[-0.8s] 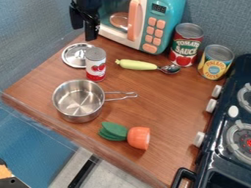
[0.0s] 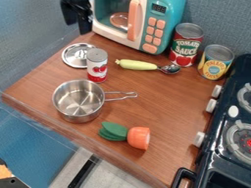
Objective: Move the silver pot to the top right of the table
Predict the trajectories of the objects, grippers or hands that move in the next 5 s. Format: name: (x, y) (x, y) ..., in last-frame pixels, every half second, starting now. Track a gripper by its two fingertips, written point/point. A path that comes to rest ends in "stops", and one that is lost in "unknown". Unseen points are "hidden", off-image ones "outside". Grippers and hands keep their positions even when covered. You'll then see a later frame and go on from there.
silver pot: (81, 100) (81, 100) (81, 100) (81, 101) (81, 101) (87, 102) (89, 79) (111, 57) (124, 57) (133, 72) (149, 84)
black robot gripper: (71, 24)/(85, 33) (49, 31)/(66, 41) (52, 60)/(71, 70) (60, 84)/(78, 95) (64, 88)/(80, 100) (68, 94)/(74, 98) (71, 70)/(75, 73) (101, 44)/(103, 47) (125, 45)/(124, 48) (138, 61)/(136, 64) (153, 74)/(151, 77)

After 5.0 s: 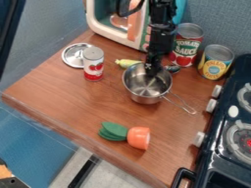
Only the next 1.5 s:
silver pot: (149, 84) (150, 88) stops
black robot gripper: (153, 74)/(151, 77) (153, 77)/(151, 81) (154, 76)/(150, 85) (157, 66)/(153, 78)

